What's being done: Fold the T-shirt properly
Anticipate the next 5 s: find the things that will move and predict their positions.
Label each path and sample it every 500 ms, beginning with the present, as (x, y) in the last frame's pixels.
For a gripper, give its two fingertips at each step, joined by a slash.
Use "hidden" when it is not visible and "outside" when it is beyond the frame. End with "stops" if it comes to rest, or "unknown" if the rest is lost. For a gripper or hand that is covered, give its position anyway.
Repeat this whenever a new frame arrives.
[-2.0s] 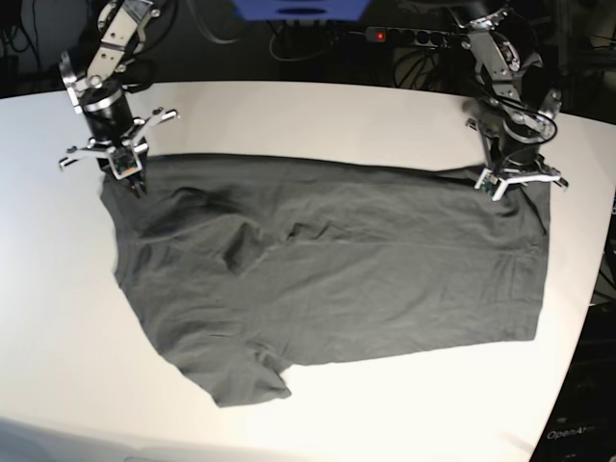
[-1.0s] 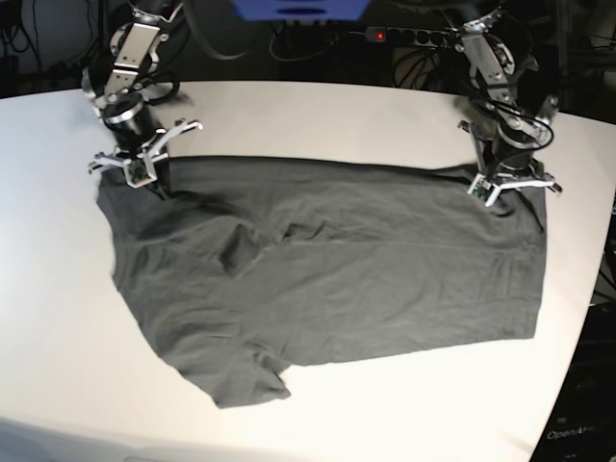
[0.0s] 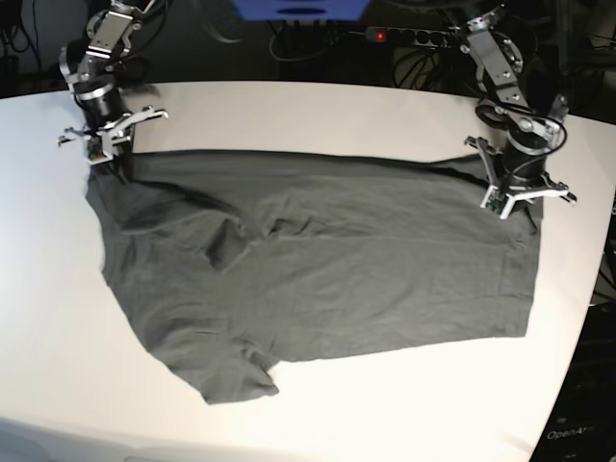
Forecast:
dark grey T-shirt: (302, 261) (284, 248) (268, 237) (260, 228) stops
robot's left gripper: (507, 210)/(505, 209) (518, 201)/(515, 200) (529, 194)/(527, 193) (529, 193)/(526, 192) (529, 193)/(527, 192) (552, 195)/(550, 194) (567, 196)/(564, 195) (544, 203)/(542, 202) (546, 256)/(544, 255) (525, 284)/(522, 283) (498, 283)/(495, 282)
robot's right gripper: (125, 173)/(124, 173) (96, 149)/(96, 149) (91, 131)/(90, 131) (88, 114)/(87, 114) (84, 129)/(84, 129) (79, 132)/(79, 132) (51, 149)/(50, 149) (21, 176)/(11, 173) (12, 196)/(2, 193) (74, 273)/(64, 278) (112, 317)/(103, 322)

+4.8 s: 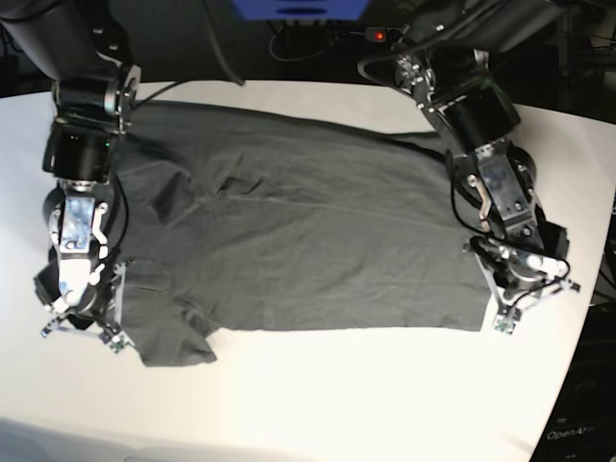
robot's left gripper: (515, 284)/(512, 283) (492, 281)/(490, 280) (491, 300)/(489, 299) (470, 319)/(468, 318) (493, 344)/(490, 343) (514, 348)/(481, 334) (493, 331)/(461, 323) (499, 328)/(467, 323) (486, 320)/(455, 318) (479, 319)/(461, 318) (471, 316)/(469, 316)
robot's right gripper: (105, 305)/(97, 311) (128, 305)/(95, 328) (140, 308)/(104, 334) (151, 311)/(116, 335) (152, 307)/(117, 330) (153, 299)/(118, 323) (155, 291)/(120, 315) (155, 290)/(120, 314) (154, 290)/(120, 314) (155, 290)/(120, 314) (141, 303)/(107, 327)

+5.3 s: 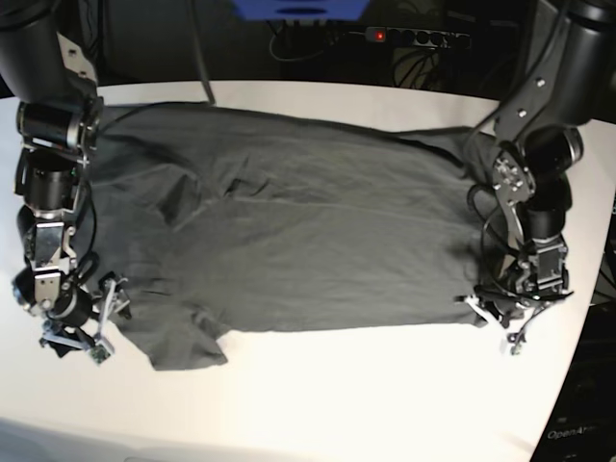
dark grey T-shirt: (274, 229) (281, 230) (283, 230) (283, 230) (283, 230) (283, 230) (283, 230) (282, 227) (281, 219) (284, 211) (285, 202)
robot's left gripper: (483, 310)/(481, 310) (496, 306)/(494, 306) (495, 306)/(493, 306) (495, 306)/(494, 306) (495, 305)/(493, 305) (495, 305)/(493, 305) (495, 305)/(493, 305) (495, 306)/(493, 305) (493, 291)/(492, 290) (518, 301)/(516, 301) (523, 290)/(521, 289)
robot's right gripper: (125, 321)/(90, 345) (139, 324)/(103, 342) (146, 321)/(111, 337) (142, 324)/(107, 334) (143, 312)/(108, 322) (151, 305)/(116, 313) (137, 304)/(126, 307) (123, 300)/(120, 300) (112, 292)/(110, 293) (118, 277)/(115, 279) (78, 273)/(75, 274)

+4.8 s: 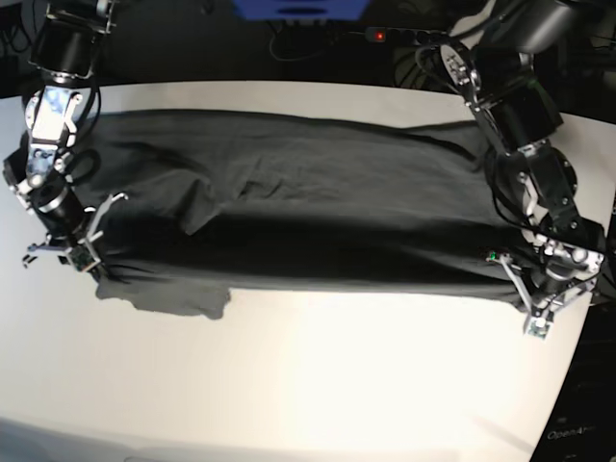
dark grey T-shirt: (287, 207) (283, 195) (279, 183) (271, 175) (266, 171) (263, 165) (262, 160) (262, 157) stops
robot's left gripper: (530, 295)/(528, 294) (521, 283)/(519, 282) (518, 251)/(516, 250) (512, 224)/(510, 224) (508, 220)/(505, 220) (509, 200)/(506, 199) (507, 185)/(505, 184) (506, 180)/(503, 179) (507, 176)/(505, 175) (524, 178)/(495, 164) (539, 195)/(504, 179)
robot's right gripper: (101, 275)/(98, 276) (58, 253)/(55, 254) (65, 228)/(61, 229) (74, 199)/(71, 200) (68, 177)/(64, 178) (70, 155)/(67, 156) (73, 135)/(70, 136) (83, 116)/(80, 117) (94, 118)/(71, 124) (99, 117)/(59, 128) (93, 118)/(52, 129)

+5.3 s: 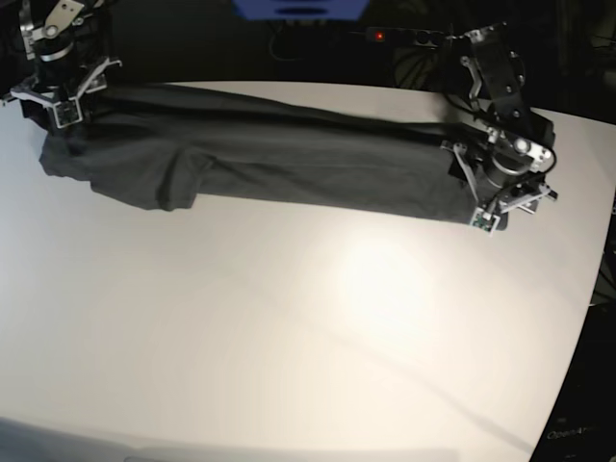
robot's left gripper: (503, 203)/(469, 186) (462, 202)/(460, 201) (458, 196)/(456, 195) (470, 186)/(468, 185) (471, 183)/(468, 182) stops
robot's right gripper: (81, 122)/(49, 131) (56, 134)/(49, 136) (49, 152)/(43, 154) (53, 161)/(46, 162) (93, 147)/(61, 156) (104, 156)/(72, 166) (102, 147)/(84, 152) (92, 148)/(91, 149) (87, 128)/(85, 129) (91, 102)/(90, 103) (100, 92)/(99, 93)

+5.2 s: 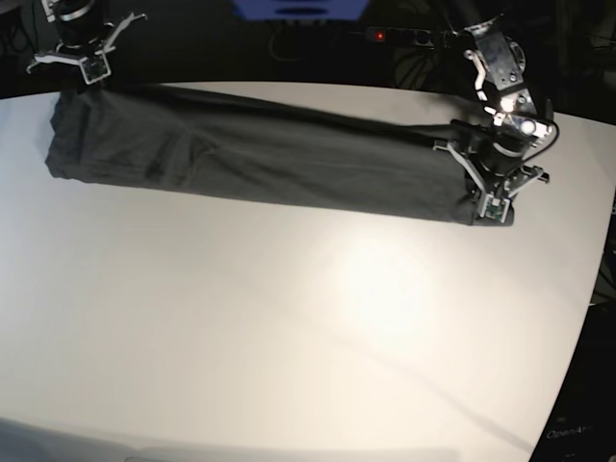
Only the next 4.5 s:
dark grey T-shirt: (269, 153) (269, 153) (269, 153) (269, 153) (274, 154) (277, 159) (273, 159) (260, 159) (252, 162) (249, 164)
robot's left gripper: (473, 181)/(470, 180) (473, 181)/(470, 180) (473, 181)/(471, 180) (473, 179)/(470, 179) (473, 174)/(471, 173) (471, 163)/(468, 162) (467, 162)/(464, 160) (455, 189)/(453, 187) (500, 155)/(498, 154) (527, 147)/(524, 147)
robot's right gripper: (96, 87)/(94, 87) (110, 84)/(80, 95) (54, 88)/(26, 95) (51, 145)/(50, 145) (75, 151)/(75, 151) (71, 170)/(70, 170) (69, 178)/(69, 178) (62, 182)/(62, 182) (41, 185)/(40, 185) (35, 185)/(35, 185)

